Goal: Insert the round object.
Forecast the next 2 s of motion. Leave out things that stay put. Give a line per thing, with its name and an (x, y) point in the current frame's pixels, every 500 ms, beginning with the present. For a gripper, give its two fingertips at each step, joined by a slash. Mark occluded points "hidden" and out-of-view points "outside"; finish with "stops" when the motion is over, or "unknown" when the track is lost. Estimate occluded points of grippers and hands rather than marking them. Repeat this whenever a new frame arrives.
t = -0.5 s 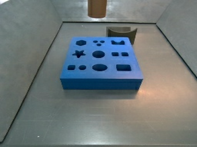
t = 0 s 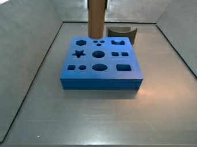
brown cylinder: (96, 16) (96, 31) (98, 42) (101, 47) (102, 52)
robot gripper: (88, 10)/(106, 10) (88, 27)/(105, 27) (90, 39)/(105, 39) (94, 44)/(108, 45) (95, 49)/(109, 50)

